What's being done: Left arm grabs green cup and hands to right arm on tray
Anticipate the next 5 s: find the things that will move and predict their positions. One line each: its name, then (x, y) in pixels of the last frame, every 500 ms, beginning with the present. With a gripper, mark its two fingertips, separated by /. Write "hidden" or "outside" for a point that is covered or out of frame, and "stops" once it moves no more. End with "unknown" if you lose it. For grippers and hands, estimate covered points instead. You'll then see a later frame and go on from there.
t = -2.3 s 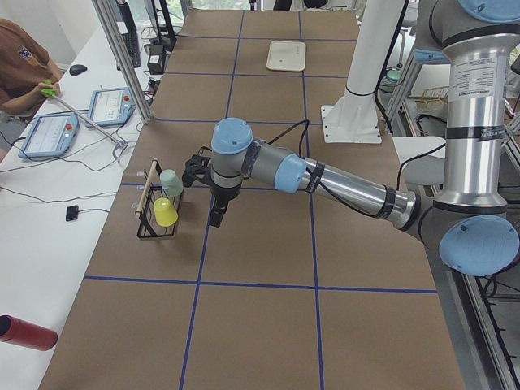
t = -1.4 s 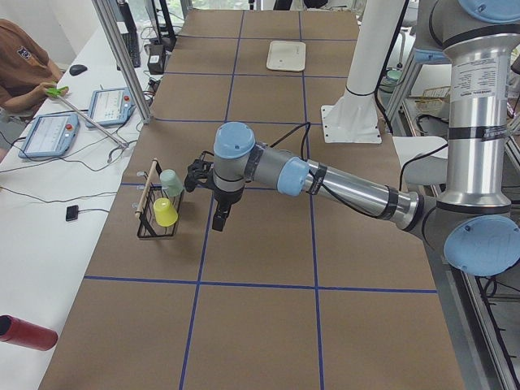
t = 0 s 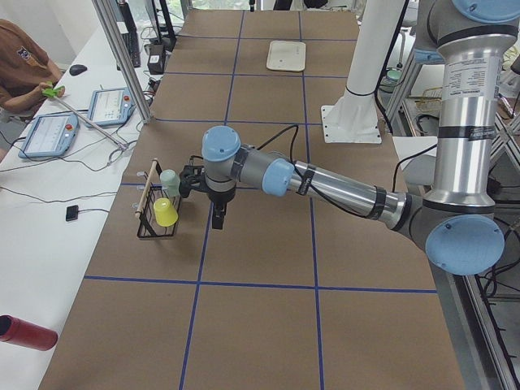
pale green cup: (171, 183) (171, 183) (171, 183) (171, 183) (171, 183) (171, 183) (171, 183) (171, 183) (171, 183) (168, 174) (168, 163)
robot's left gripper: (219, 226)/(223, 201) (204, 185)/(207, 164) (196, 164)/(199, 146) (181, 169)/(188, 154) (173, 179)/(180, 162) (168, 182)/(175, 165) (166, 184)/(173, 168) (167, 185)/(174, 168) (168, 185)/(174, 170) (165, 182)/(170, 170) (167, 167)/(172, 155)
robot's right gripper: (252, 13)/(251, 7) (253, 19)/(252, 13) (253, 21)/(251, 15) (254, 23)/(251, 17) (255, 25)/(252, 19) stops

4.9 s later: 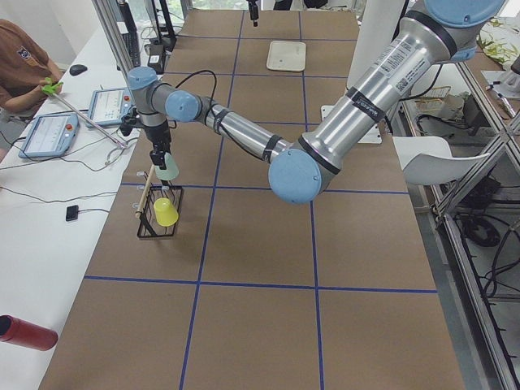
pale green cup: (166, 167) (185, 140) (205, 113) hidden hidden hidden (265, 46) (266, 41) (270, 35) (277, 28) (279, 27)
robot's left gripper: (165, 169)/(169, 157) (186, 149)/(190, 137) (208, 116)/(209, 105) (226, 88)/(222, 74) (241, 70)/(235, 56) (260, 62)/(252, 48) (268, 57)/(259, 43) (270, 55)/(261, 42) (274, 45)/(264, 32) (282, 39)/(273, 26) (283, 37)/(273, 24)
robot's right gripper: (256, 27)/(253, 21) (254, 27)/(250, 22) (250, 40)/(247, 35) (246, 52)/(247, 49) (246, 49)/(249, 56) (255, 41)/(259, 56) (266, 33)/(272, 52) (269, 28)/(275, 48) (271, 29)/(277, 49) (273, 31)/(278, 50) (275, 34)/(280, 50)

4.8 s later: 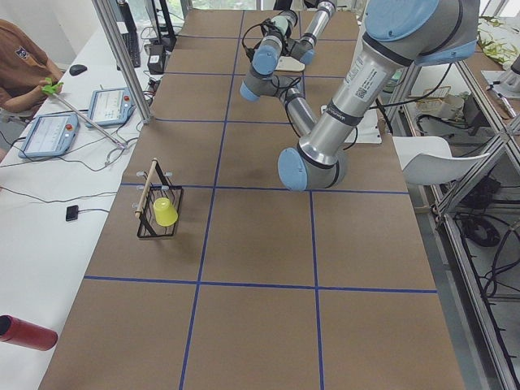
pale green cup: (279, 26) (279, 27) (278, 29) (269, 34) (257, 39) (252, 42) (247, 44) (250, 45) (264, 45) (279, 44) (284, 47)
robot's left gripper: (283, 37)/(274, 24) (282, 37)/(273, 24) (282, 40)/(269, 21) (267, 43)/(254, 23) (243, 66)/(234, 43) (216, 91)/(211, 66) (192, 124)/(190, 100) (182, 161)/(185, 138) (192, 176)/(196, 154) (199, 175)/(203, 154) (202, 170)/(206, 149)
robot's right gripper: (274, 33)/(279, 51) (276, 36)/(279, 47) (278, 41)/(278, 42) (275, 38)/(275, 39) (259, 45)/(259, 46) (248, 53)/(248, 53) (244, 47)/(244, 47) (247, 41)/(247, 41) (269, 36)/(269, 36) (279, 40)/(279, 40) (284, 43)/(284, 42)

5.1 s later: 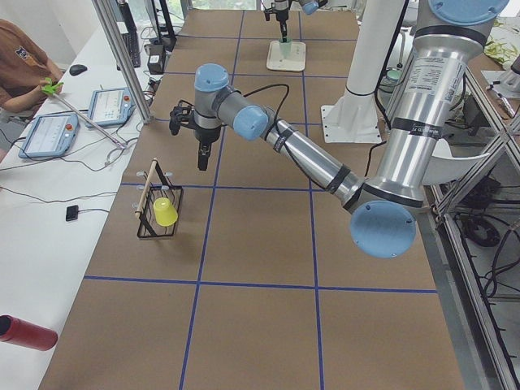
robot's left gripper: (202, 169)/(206, 148) (203, 168)/(207, 147) (205, 168)/(209, 147) (221, 192)/(228, 170) (230, 229)/(238, 206) (228, 252)/(237, 227) (229, 254)/(237, 228) (229, 253)/(237, 228) (233, 243)/(239, 217) (230, 244)/(236, 218) (230, 252)/(235, 226)
robot's right gripper: (284, 43)/(284, 43) (286, 44)/(286, 44) (283, 42)/(282, 36) (270, 24)/(270, 18) (259, 16)/(261, 10) (254, 12)/(256, 6) (253, 12)/(254, 5) (254, 14)/(255, 7) (255, 18)/(256, 11) (256, 21)/(256, 14) (258, 21)/(259, 14)

